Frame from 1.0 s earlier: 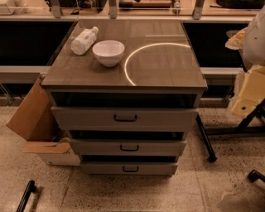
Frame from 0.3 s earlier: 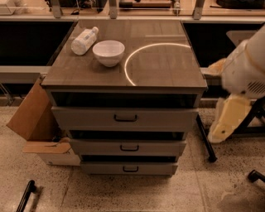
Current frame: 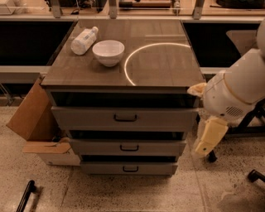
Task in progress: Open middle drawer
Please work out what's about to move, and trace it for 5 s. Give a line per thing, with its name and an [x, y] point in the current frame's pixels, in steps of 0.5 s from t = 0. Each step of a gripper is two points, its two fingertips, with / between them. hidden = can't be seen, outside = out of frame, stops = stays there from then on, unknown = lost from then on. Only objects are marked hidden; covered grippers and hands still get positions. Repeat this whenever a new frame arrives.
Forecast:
robot gripper: [188, 91]/[197, 155] [175, 105]/[182, 166] [169, 116]/[175, 175] [165, 132]/[170, 185] [163, 139]/[167, 188] [161, 142]/[164, 187] [159, 140]/[162, 183] [158, 138]/[160, 179] [155, 137]/[157, 175] [153, 136]/[153, 174] [152, 141]/[152, 169]

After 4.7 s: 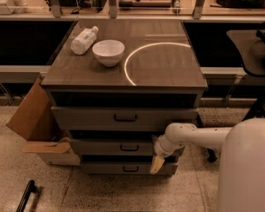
grey drawer with black handle: [128, 144] [128, 148] [127, 151] [127, 154] [127, 156] [126, 158] [126, 161] [126, 164] [125, 166] stops
robot gripper: [152, 136]/[152, 173] [152, 143]/[152, 167] [152, 149]/[151, 161] [152, 156]/[152, 166] [152, 158]/[152, 168] [153, 164]/[153, 173] [154, 170]/[154, 179] [154, 176]/[154, 185] [154, 179]/[154, 189] [153, 180]/[154, 190] [154, 175]/[158, 195]

